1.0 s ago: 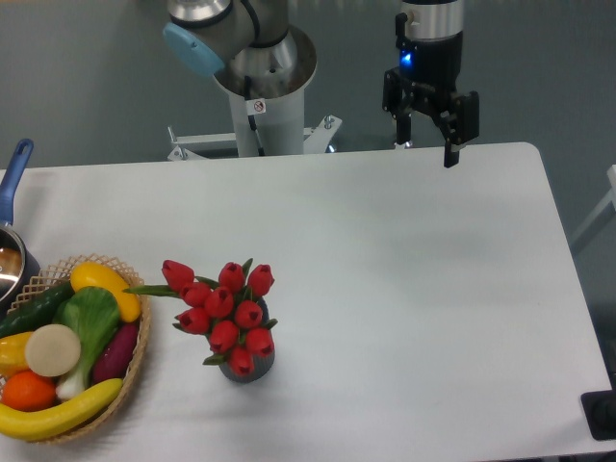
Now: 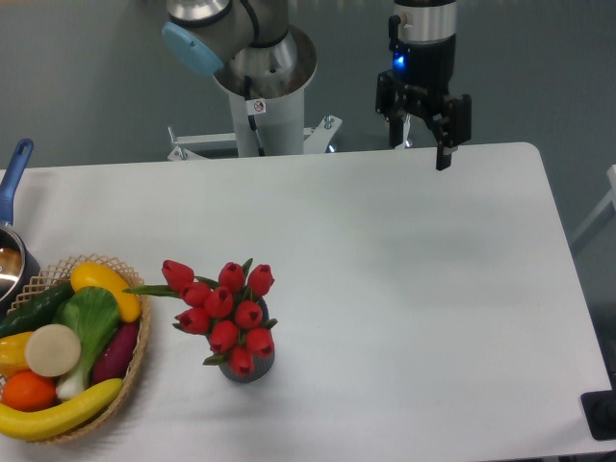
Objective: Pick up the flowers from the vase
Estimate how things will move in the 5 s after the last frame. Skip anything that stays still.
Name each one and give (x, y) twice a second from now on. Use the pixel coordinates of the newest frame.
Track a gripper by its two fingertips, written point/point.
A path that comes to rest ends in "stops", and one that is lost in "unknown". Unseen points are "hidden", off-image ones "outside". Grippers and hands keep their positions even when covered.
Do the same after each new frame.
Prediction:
gripper: (442, 166)/(398, 145) (430, 175)/(379, 156) (385, 213)/(331, 189) (362, 243)/(311, 214) (336, 281)/(288, 245) (303, 298)/(259, 257) (286, 318)/(244, 274) (272, 320)/(232, 275) (266, 326)/(227, 280) (259, 332)/(221, 285) (256, 335)/(223, 294)

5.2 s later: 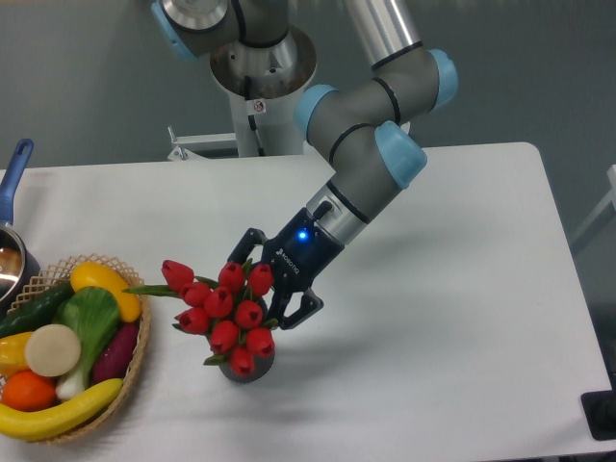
bouquet of red tulips: (223, 315) (218, 311) (213, 307) (208, 303) (204, 288) (199, 272) (195, 251) (200, 215) (285, 206) (391, 205) (424, 207)
gripper: (252, 335)/(225, 299) (247, 332)/(228, 307) (250, 329)/(230, 304) (241, 319)/(221, 296) (237, 306)/(216, 283) (228, 293)/(207, 271) (226, 280)/(203, 258) (227, 244)/(202, 222) (301, 235)/(272, 215) (415, 235)/(384, 220) (435, 237)/(405, 223)

